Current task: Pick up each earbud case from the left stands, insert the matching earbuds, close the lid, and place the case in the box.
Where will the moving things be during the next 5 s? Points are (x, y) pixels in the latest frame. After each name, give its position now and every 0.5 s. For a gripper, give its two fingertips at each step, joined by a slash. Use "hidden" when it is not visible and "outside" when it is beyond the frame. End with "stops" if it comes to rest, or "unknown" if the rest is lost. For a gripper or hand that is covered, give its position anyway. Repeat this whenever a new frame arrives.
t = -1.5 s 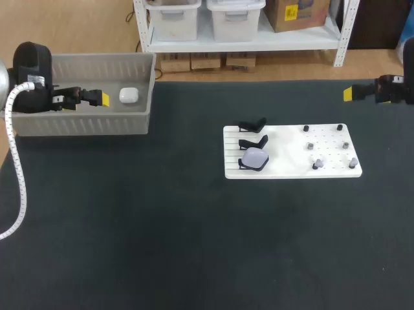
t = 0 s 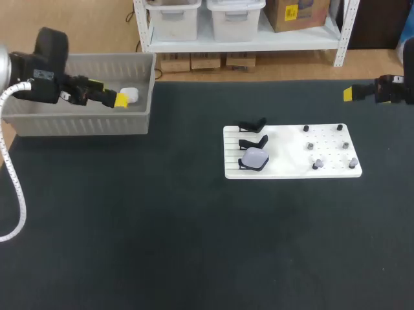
robot's left gripper: (104, 89)/(125, 101) (126, 90)/(131, 116) (136, 105)/(131, 133) (168, 120)/(165, 149) (195, 127)/(193, 156) (223, 136)/(221, 165) (230, 147)/(230, 174) (237, 152)/(237, 170) (242, 150)/(243, 170) (247, 151)/(247, 169) (250, 152)/(250, 167)

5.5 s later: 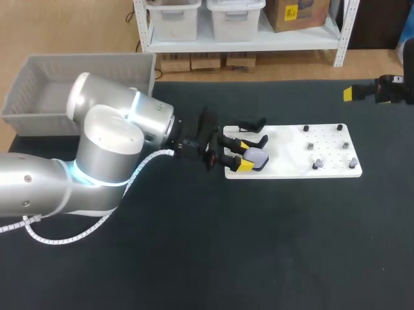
lavender earbud case: (255, 158) (256, 155) (245, 132) (236, 129) (235, 129) stops
robot's left gripper: (252, 155)/(252, 166) (253, 154)/(253, 161) (243, 133)/(243, 140) (236, 128)/(236, 136) stops
robot's right gripper: (346, 97)/(376, 99) (346, 97)/(376, 99) (346, 97)/(376, 99) (346, 97)/(376, 99) (340, 92)/(369, 91) (301, 115)/(330, 108) (255, 139)/(287, 132) (238, 141)/(269, 134) (233, 136)/(264, 131) (236, 130)/(266, 126) (240, 111)/(271, 106)

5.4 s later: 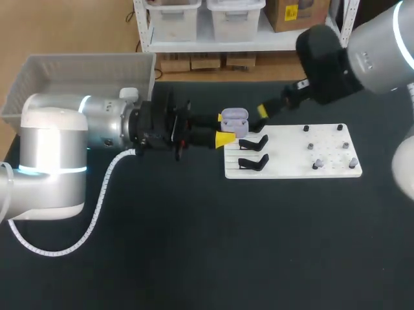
robot's right gripper: (262, 112)/(294, 99) (313, 130)/(349, 113) (342, 162)/(378, 145) (352, 162)/(374, 150) (347, 162)/(365, 155) (346, 167)/(365, 160) (348, 166)/(365, 160) (348, 166)/(363, 161) (349, 166)/(361, 162) (351, 166)/(358, 163) (349, 159)/(356, 156)

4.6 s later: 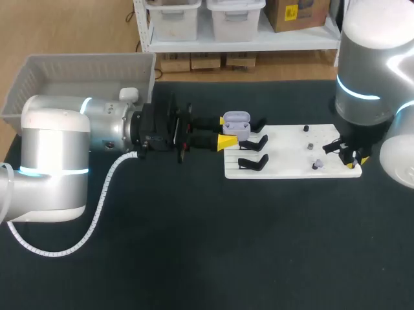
lavender earbud case: (237, 126) (237, 126) (237, 126) (237, 126) (237, 126) (239, 129) (240, 134) stops
lavender earbud: (355, 162) (353, 156) (304, 139) (296, 136) (292, 120) (267, 114) (263, 111) (255, 115) (238, 120) (238, 124) (238, 127)
robot's left gripper: (237, 129)/(236, 138) (237, 129)/(236, 138) (237, 129)/(236, 138) (237, 129)/(236, 138) (237, 129)/(236, 138) (239, 132)/(238, 141) (240, 137)/(240, 146) stops
robot's right gripper: (351, 165)/(358, 162) (349, 159)/(357, 156) (301, 142)/(310, 140) (293, 140)/(302, 138) (290, 123)/(299, 122) (265, 116)/(274, 118) (262, 113)/(271, 115) (258, 116)/(266, 119) (239, 120)/(246, 124) (236, 125)/(243, 129) (238, 129)/(245, 133)

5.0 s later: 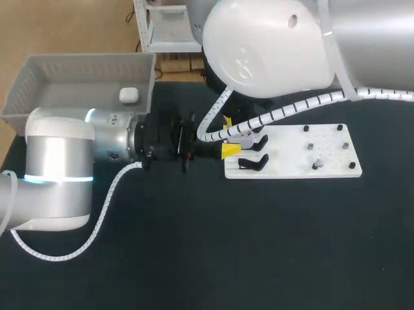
lavender earbud: (238, 127) (240, 127) (241, 128) (245, 132) stops
robot's right gripper: (238, 129)/(245, 133) (241, 130)/(248, 134) (242, 128)/(249, 132) (239, 129)/(249, 134) (232, 122)/(274, 138) (282, 142)/(330, 161) (300, 149)/(348, 162) (303, 147)/(350, 161) (304, 150)/(350, 160) (308, 156)/(352, 163) (314, 162)/(333, 165)

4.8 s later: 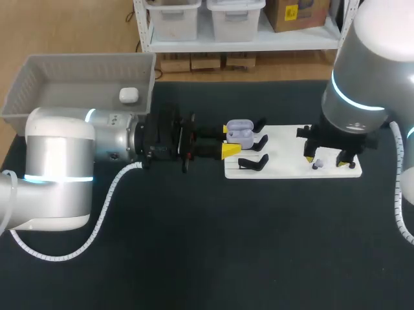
lavender earbud: (319, 163) (319, 163) (319, 163) (320, 163) (321, 156) (323, 136) (317, 122) (299, 118) (278, 116) (252, 118) (241, 123)
robot's right gripper: (313, 160)/(338, 164) (315, 163)/(332, 166) (316, 165)/(329, 167) (318, 164)/(326, 166) (319, 163)/(326, 164) (321, 145)/(329, 145) (310, 120)/(319, 118) (285, 117)/(293, 113) (272, 114)/(280, 110) (246, 117)/(254, 113) (236, 127)/(243, 122)

